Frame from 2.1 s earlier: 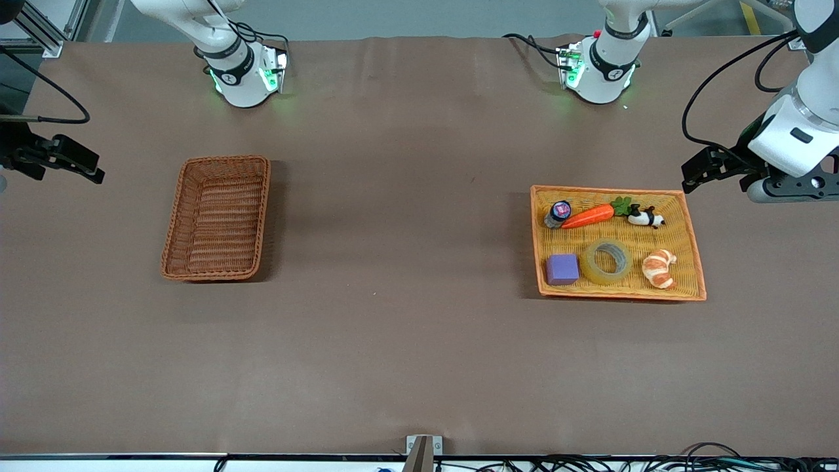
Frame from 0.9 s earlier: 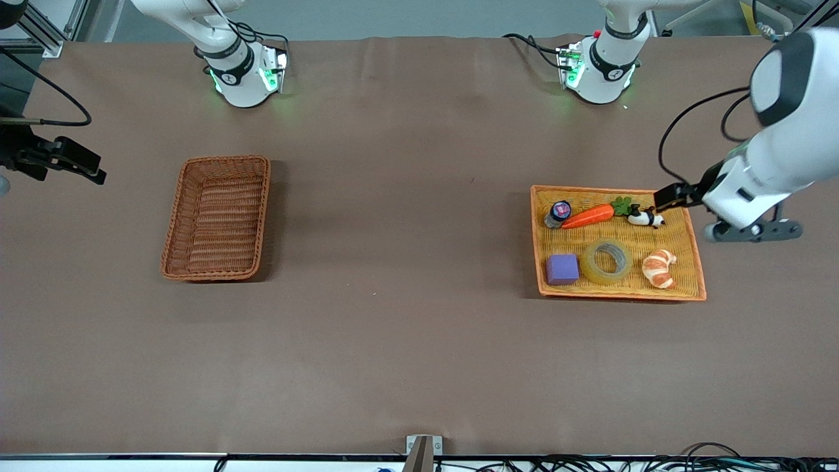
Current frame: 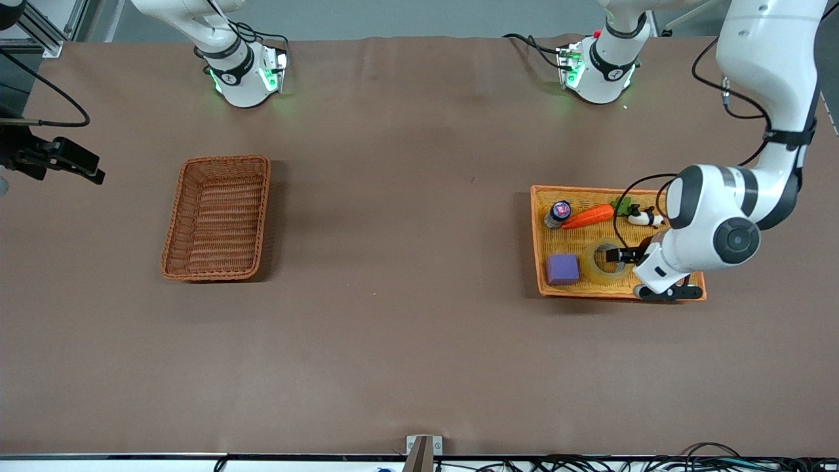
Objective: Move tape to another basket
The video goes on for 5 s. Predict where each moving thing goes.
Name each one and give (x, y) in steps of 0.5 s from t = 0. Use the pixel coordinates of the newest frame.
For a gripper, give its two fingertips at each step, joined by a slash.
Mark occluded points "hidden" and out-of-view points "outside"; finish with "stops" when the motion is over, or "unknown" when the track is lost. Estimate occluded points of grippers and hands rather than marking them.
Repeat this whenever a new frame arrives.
yellowish tape roll: (606, 262) (606, 262) (606, 262) (605, 260) (580, 256) (508, 255) (435, 255) (390, 242) (397, 245) stops
robot's left gripper: (612, 257)/(647, 257) (606, 258)/(634, 258) (605, 258)/(626, 258) (620, 261)/(629, 261) (597, 254)/(607, 254) (499, 256)/(508, 256) (435, 256)/(444, 257) (402, 245)/(411, 247) (396, 234)/(424, 240) (440, 241)/(479, 243) (496, 240)/(539, 240)
robot's right gripper: (47, 175)/(100, 179) (47, 175)/(100, 179) (47, 175)/(101, 179) (47, 175)/(100, 179) (36, 174)/(90, 180) (37, 177)/(90, 183) (73, 208)/(123, 212) (131, 226)/(177, 226) (196, 233)/(237, 229) (289, 235)/(326, 228) (353, 250)/(387, 246)

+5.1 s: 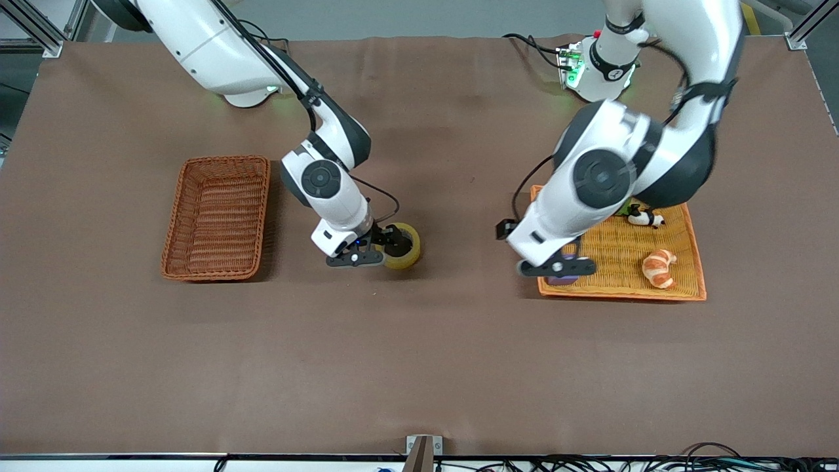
yellowish tape roll: (397, 245) (397, 245) (378, 245) (333, 246) (273, 234) (217, 222) stops
robot's left gripper: (509, 237)/(552, 236) (571, 216)/(617, 210) (598, 207)/(646, 201) (662, 205)/(713, 204) (703, 191)/(756, 186) (690, 191)/(741, 188) (685, 193)/(735, 190) (687, 194)/(738, 192) stops
robot's right gripper: (358, 251)/(392, 248) (372, 244)/(400, 240) (373, 240)/(380, 239) (307, 245)/(316, 245) (208, 229)/(218, 228) (181, 224)/(190, 223) (199, 220)/(207, 218) (166, 242)/(200, 238) (120, 241)/(166, 237) (75, 221)/(128, 218) (49, 194)/(105, 194)

